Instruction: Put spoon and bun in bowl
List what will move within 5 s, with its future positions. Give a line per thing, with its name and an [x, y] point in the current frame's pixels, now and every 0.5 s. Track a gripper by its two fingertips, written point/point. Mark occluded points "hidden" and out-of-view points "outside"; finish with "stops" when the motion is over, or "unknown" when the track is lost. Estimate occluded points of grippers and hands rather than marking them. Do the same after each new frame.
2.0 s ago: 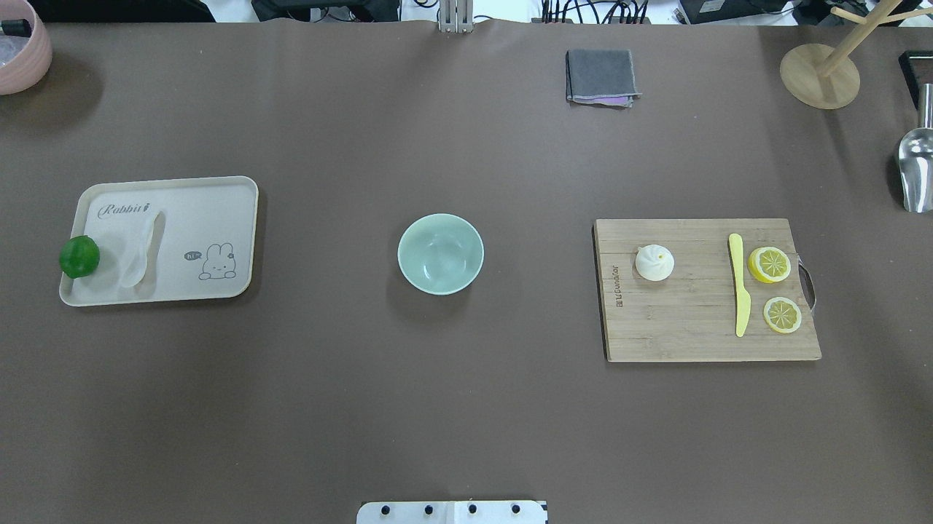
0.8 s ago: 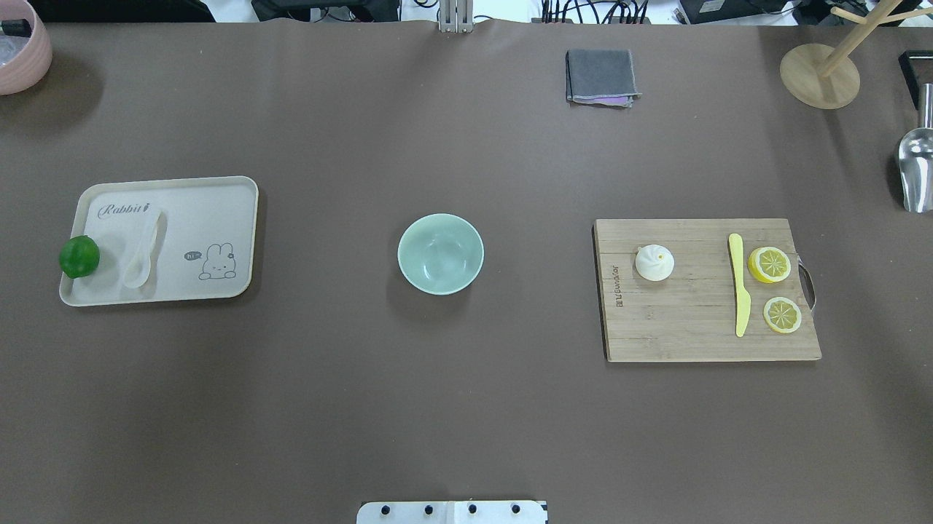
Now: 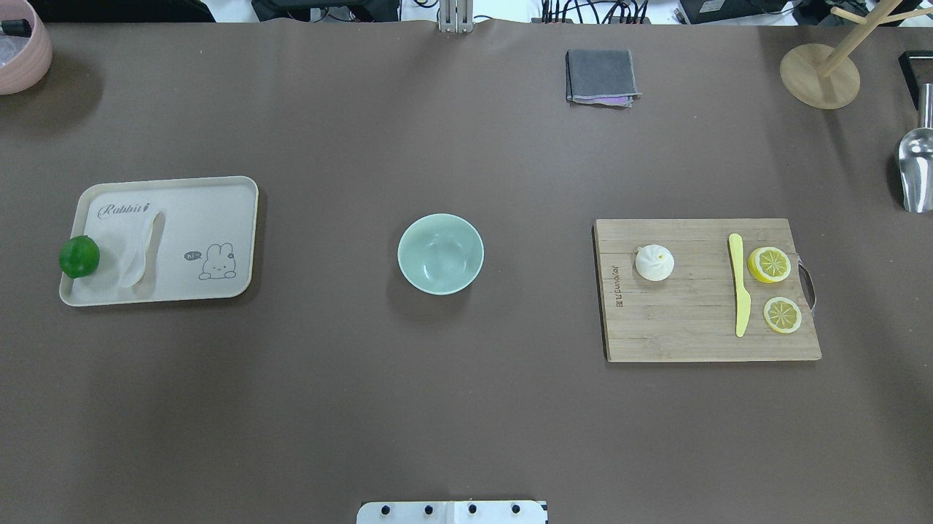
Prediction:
white spoon: [138, 252] [138, 252] [138, 252] [138, 252] [138, 252] [138, 252] [138, 252] [138, 252] [147, 253] [236, 235] [358, 224]
robot's left gripper: outside outside outside outside [0, 186]/[57, 193] [86, 204]/[132, 207] [123, 223]/[160, 226] [134, 230]/[158, 232] [154, 231]/[163, 231] [238, 193]/[247, 192] [362, 193]/[371, 192]
robot's right gripper: outside outside outside outside [850, 232]/[902, 222] [764, 263]/[816, 256] [747, 273]/[799, 267] [746, 274]/[798, 268] [742, 273]/[794, 267] [710, 267]/[762, 262] [671, 275]/[723, 268]

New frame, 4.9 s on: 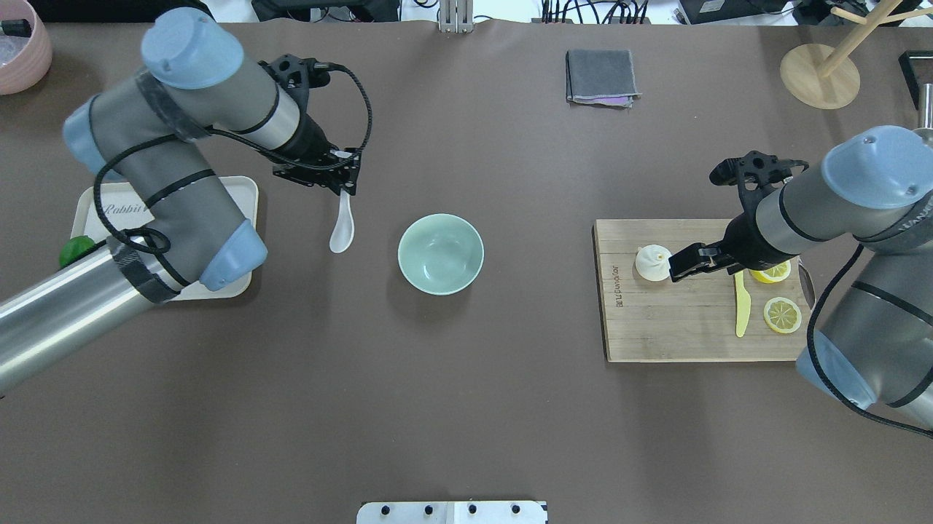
white spoon: [343, 223] [418, 228] [436, 227] [439, 230] [440, 238] stops
white bun: [655, 262] [655, 262] [655, 262] [655, 262] [654, 263] [646, 260] [550, 249] [473, 245] [447, 263] [438, 274] [438, 274]
robot's left gripper: [340, 190]/[349, 190] [420, 195]/[430, 194] [433, 194]/[442, 194] [434, 195]/[443, 194] [423, 193]/[454, 192] [414, 189]/[458, 188] [308, 179]/[352, 182] [192, 174]/[236, 184] [178, 173]/[223, 184] [109, 148]/[158, 160] outside/[1, 134]
robot's right gripper: [678, 275]/[730, 268] [659, 274]/[709, 265] [653, 278]/[703, 268] [640, 269]/[687, 260] [642, 262]/[681, 255] [649, 257]/[657, 255] [559, 236]/[565, 236] [451, 235]/[457, 236] [442, 232]/[477, 235] [577, 210]/[634, 211] [770, 176]/[826, 165]

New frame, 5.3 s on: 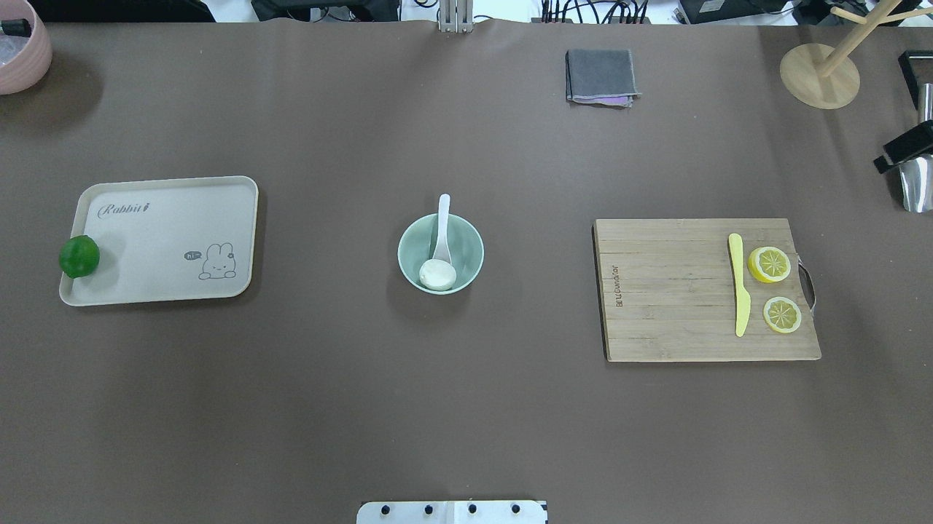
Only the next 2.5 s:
robot's right gripper: [879, 167]/outside outside outside stops

